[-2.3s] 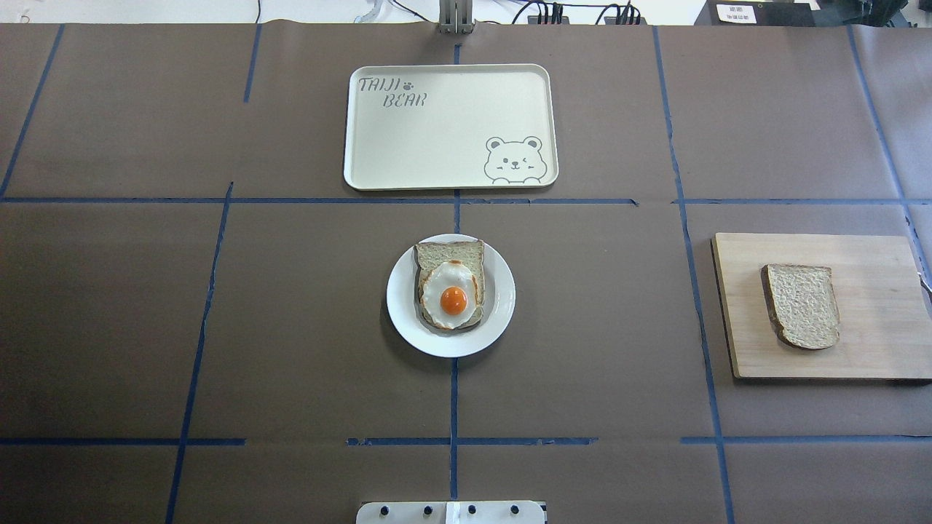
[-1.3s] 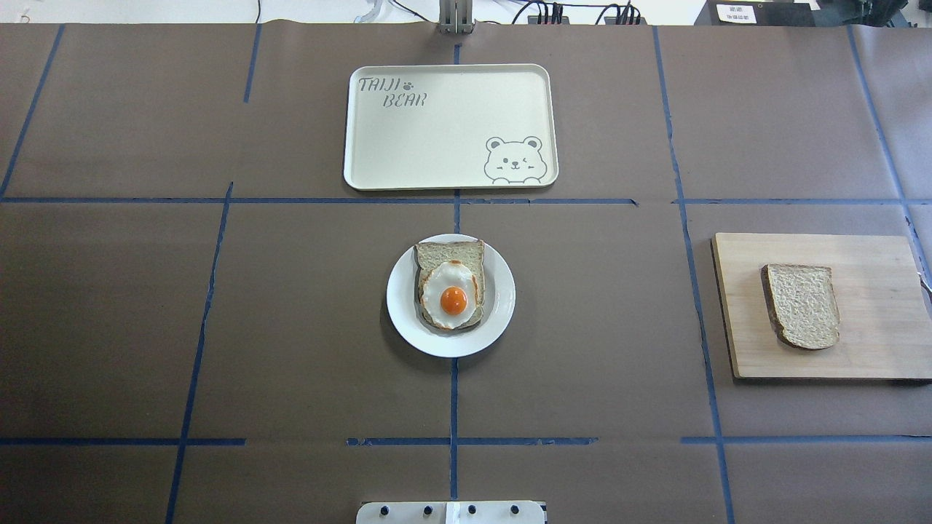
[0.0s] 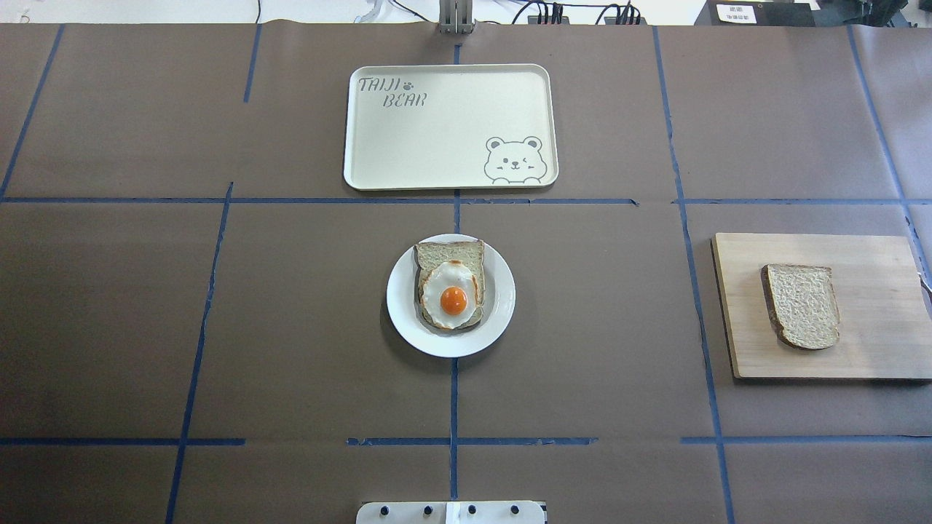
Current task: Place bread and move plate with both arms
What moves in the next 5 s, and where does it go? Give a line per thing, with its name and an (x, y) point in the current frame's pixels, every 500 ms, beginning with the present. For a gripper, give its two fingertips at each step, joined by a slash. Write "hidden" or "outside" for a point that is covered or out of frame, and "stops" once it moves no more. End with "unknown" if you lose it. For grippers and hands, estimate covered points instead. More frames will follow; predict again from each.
robot's right gripper: outside (903, 220)/outside (857, 252)/(909, 258) (833, 274)/(884, 279) (813, 277)/(860, 280) (812, 288)/(852, 290) (812, 299)/(852, 301) (816, 303)/(855, 305) (817, 305)/(849, 307) (825, 307)/(834, 307) (823, 305)/(828, 305)

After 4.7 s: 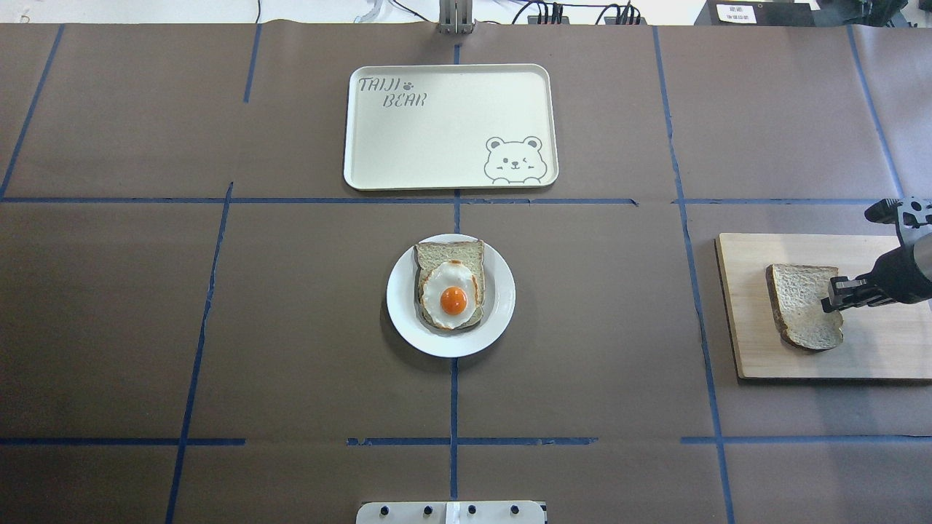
plain bread slice: (805, 306) (794, 302) (744, 281) (650, 247) (494, 264) (462, 273) (456, 270) (455, 272) (451, 281) stops
robot's right gripper: (826, 306)/(831, 306) (820, 302)/(824, 302) (783, 279)/(787, 279) (685, 244)/(688, 245) (524, 267)/(528, 268) (484, 279)/(487, 280) (480, 272)/(484, 272) (479, 273)/(482, 274) (475, 282)/(479, 283) (468, 284)/(479, 285) (470, 252)/(511, 260)

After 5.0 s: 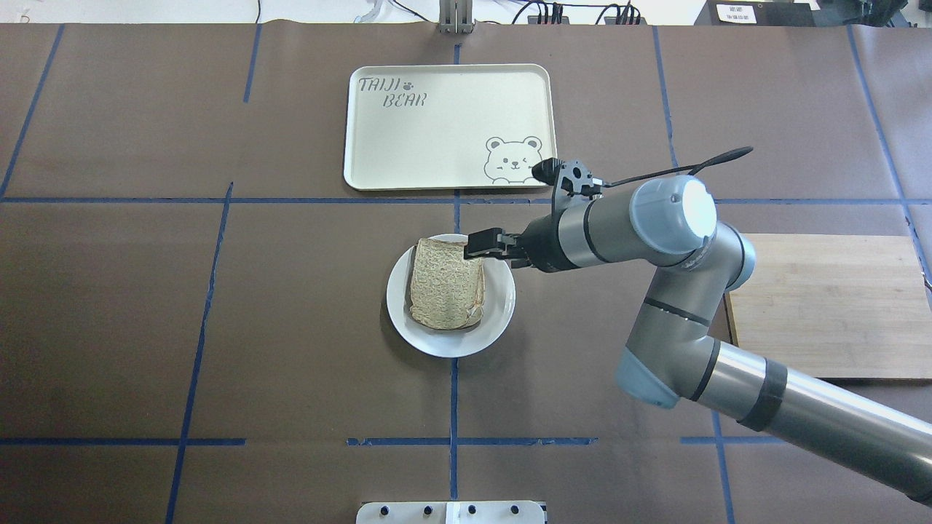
robot's left gripper: outside outside (3, 178)/(50, 177) (106, 190)/(142, 178) (214, 223)/(243, 202) (307, 274)/(337, 257) (361, 304)/(387, 291) (383, 304)/(403, 294) (384, 304)/(401, 295) (386, 306)/(403, 297) (399, 305)/(416, 297)
robot's right gripper: (468, 255)/(507, 263) (542, 170)/(587, 188) (643, 119)/(694, 125) (730, 118)/(783, 111) (795, 120)/(849, 106) (837, 125)/(890, 111) (845, 130)/(899, 116) stops

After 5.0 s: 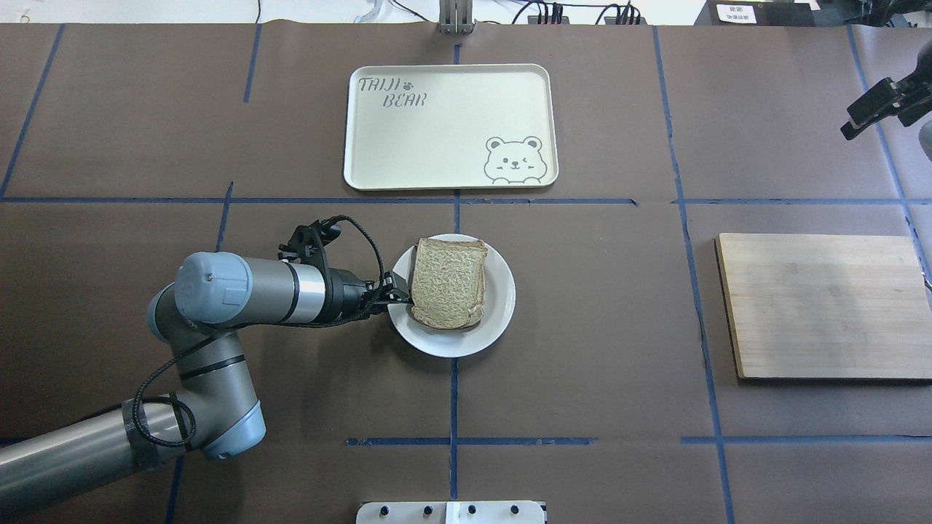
plain bread slice: (447, 282) (458, 277) (475, 258) (479, 202) (483, 146) (442, 102) (428, 92) stops
round white plate: (451, 295) (460, 291) (470, 277) (481, 221) (490, 165) (450, 119) (435, 108) stops
bread slice with fried egg: (450, 285) (458, 280) (469, 266) (475, 212) (480, 159) (441, 114) (428, 103) stops
robot's left gripper: (398, 305)/(415, 297) (411, 302)/(417, 299) (425, 282)/(427, 281) (435, 259)/(437, 257) (451, 191)/(452, 189) (420, 144)/(421, 142) (416, 139)/(417, 137) (408, 154)/(420, 122) (331, 146)/(365, 103) (191, 149)/(250, 129) (30, 146)/(97, 145)
robot's right gripper: (847, 135)/(900, 122) (847, 136)/(901, 123) (847, 135)/(900, 122) (848, 136)/(902, 123) (848, 133)/(901, 122) (889, 133)/outside outside outside outside outside outside

